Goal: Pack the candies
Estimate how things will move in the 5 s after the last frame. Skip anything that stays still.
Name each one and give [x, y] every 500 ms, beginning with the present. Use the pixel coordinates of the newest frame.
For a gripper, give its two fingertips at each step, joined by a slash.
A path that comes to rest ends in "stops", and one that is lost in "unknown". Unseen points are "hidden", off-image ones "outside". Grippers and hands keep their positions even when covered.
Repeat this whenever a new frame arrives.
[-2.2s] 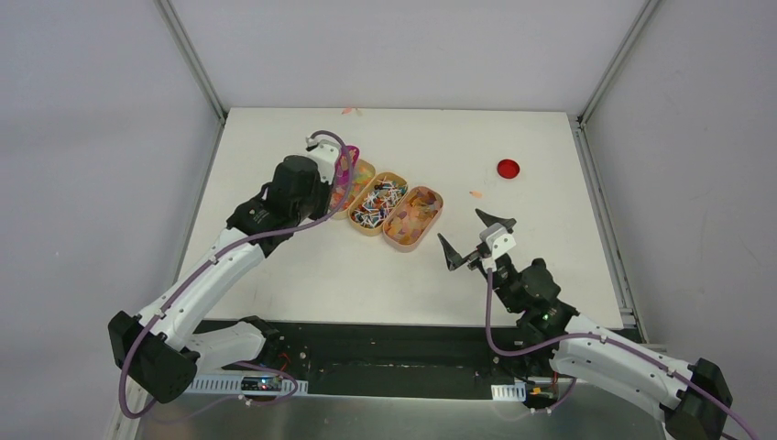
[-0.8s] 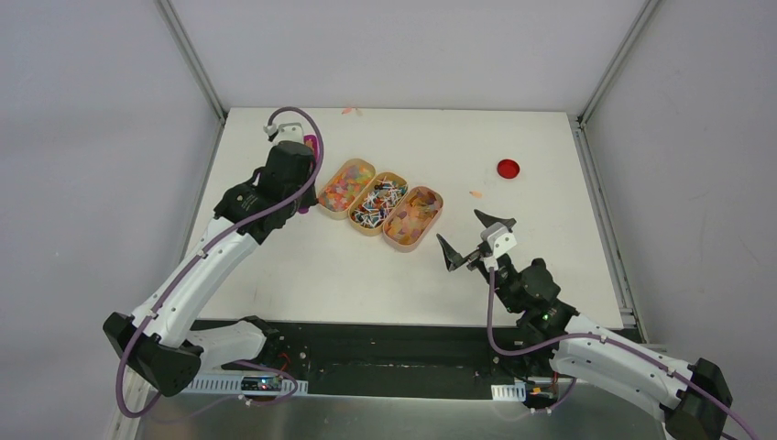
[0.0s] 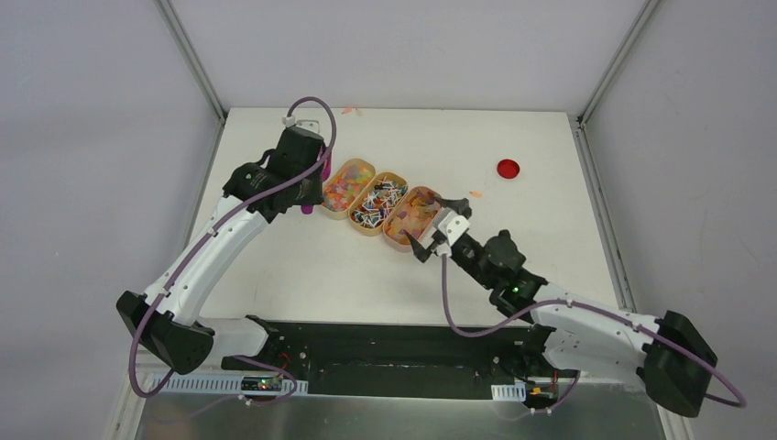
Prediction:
magenta plastic scoop: [318, 173] [329, 169] [342, 165] [346, 170] [344, 167] [341, 162] [340, 162] [338, 160] [337, 161] [334, 161] [329, 162]
robot's right gripper: [404, 229]/[432, 198] [347, 204]/[358, 170] [333, 194]/[336, 167] [329, 186]/[329, 175] [328, 183]/[328, 172] [325, 175]/[325, 164] [325, 175]/[326, 164] [324, 173]/[325, 162] [322, 175]/[322, 161] [321, 178]/[325, 150] [328, 200]/[332, 160]

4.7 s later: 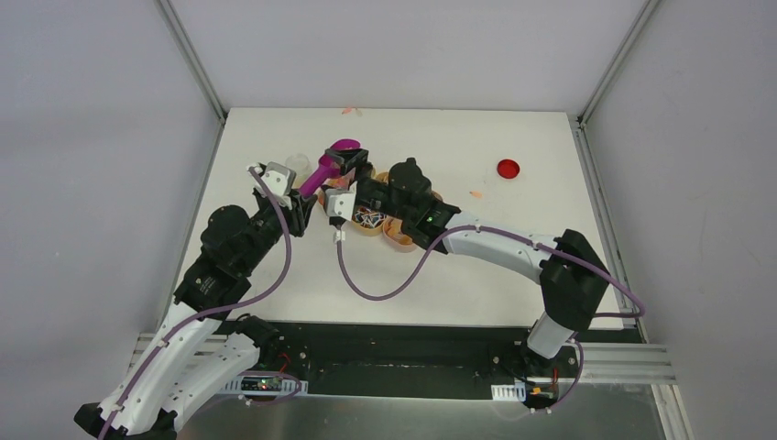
magenta plastic scoop: [333, 162] [328, 162] [314, 162] [301, 166] [297, 171] [291, 175] [289, 177] [290, 177] [290, 176] stops
robot's left gripper: [307, 189]/[315, 192] [304, 188]/[312, 191] [294, 188]/[303, 190] [285, 189]/[293, 191] [283, 192]/[292, 194] [276, 193]/[285, 194] [277, 194]/[285, 195] [278, 192]/[286, 194] [279, 189]/[287, 191] [278, 184]/[286, 186] [277, 177]/[286, 179]
robot's right gripper: [321, 185]/[325, 152] [338, 204]/[344, 164] [379, 214]/[394, 174] [397, 218]/[417, 180] [405, 215]/[429, 178] stops

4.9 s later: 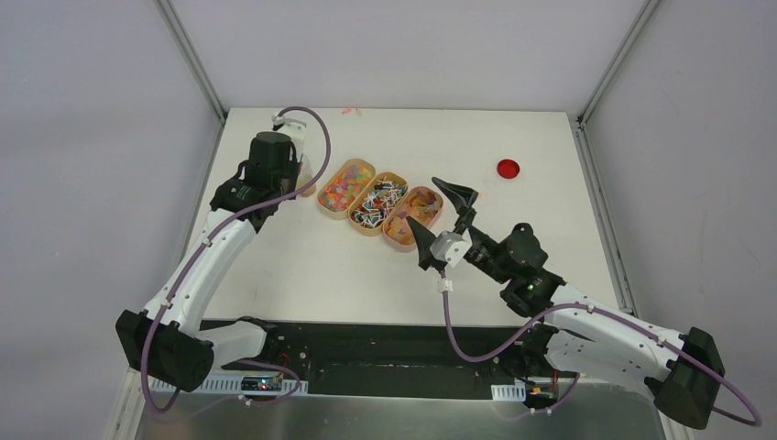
magenta plastic scoop: [289, 171] [288, 169] [288, 163] [289, 157] [290, 153] [315, 152] [348, 153] [364, 168] [361, 191] [353, 200] [354, 203]
robot's left gripper: [277, 177]/[285, 179] [279, 176]/[287, 178] [279, 172]/[287, 175] [282, 162]/[289, 165] [282, 156]/[289, 160] [283, 150]/[291, 154] [308, 150]/[315, 156] [343, 191]/[347, 198] [337, 189]/[343, 195] [336, 200]/[342, 206] [340, 202]/[345, 207]
robot's right gripper: [407, 215]/[431, 178] [407, 215]/[431, 178] [407, 215]/[431, 178] [406, 216]/[431, 179] [405, 217]/[428, 180] [404, 220]/[427, 182] [412, 226]/[441, 188] [398, 219]/[420, 180] [422, 228]/[452, 188] [431, 228]/[464, 190] [432, 226]/[466, 189]

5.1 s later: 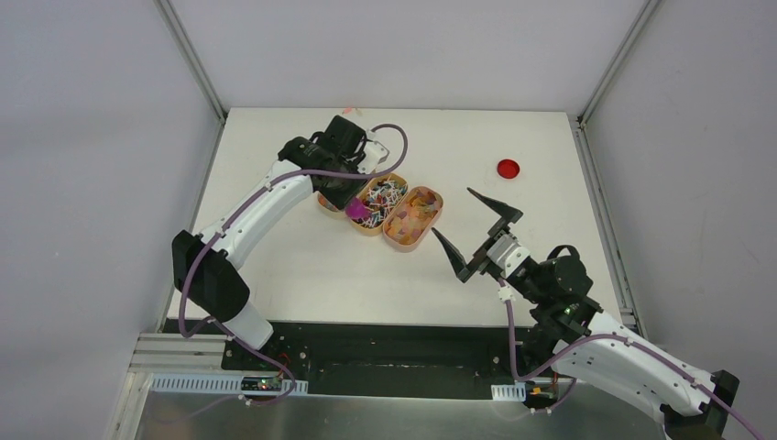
robot's left gripper: [343, 200]/[348, 205] [345, 203]/[350, 208] [342, 208]/[347, 213] [342, 212]/[347, 217] [341, 215]/[346, 220] [338, 221]/[343, 226] stops

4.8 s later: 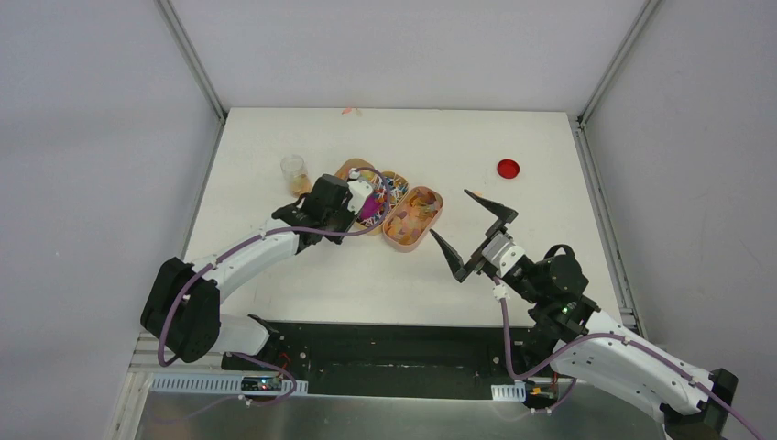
magenta plastic scoop: [367, 210] [368, 210] [367, 209] [366, 209] [364, 202] [365, 197] [362, 191] [357, 184] [350, 176] [326, 168] [310, 166]
robot's left gripper: [340, 224]/[345, 229] [341, 224]/[346, 228] [341, 224]/[347, 228] [342, 224]/[347, 228] [341, 220]/[347, 224] [341, 217]/[347, 221] [341, 217]/[347, 221] [337, 212]/[343, 216] [326, 208]/[333, 212] [297, 190]/[305, 193] [287, 193]/[295, 196]

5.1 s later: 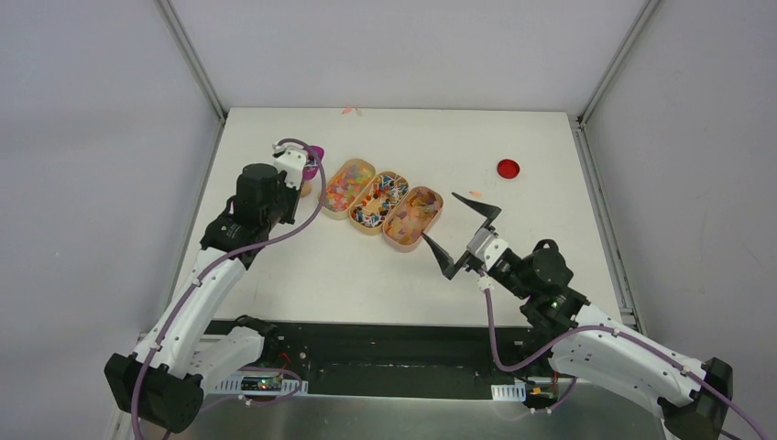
magenta plastic scoop: [308, 168] [296, 173] [289, 174] [286, 175] [282, 176] [279, 177] stops
robot's left gripper: [285, 195]/[292, 198] [273, 200]/[281, 202] [271, 202]/[279, 204] [270, 204]/[277, 206] [266, 203]/[274, 204] [263, 201]/[271, 202] [261, 196]/[269, 198] [262, 194]/[270, 196] [260, 191]/[268, 192] [259, 182]/[267, 184] [264, 179]/[272, 181]

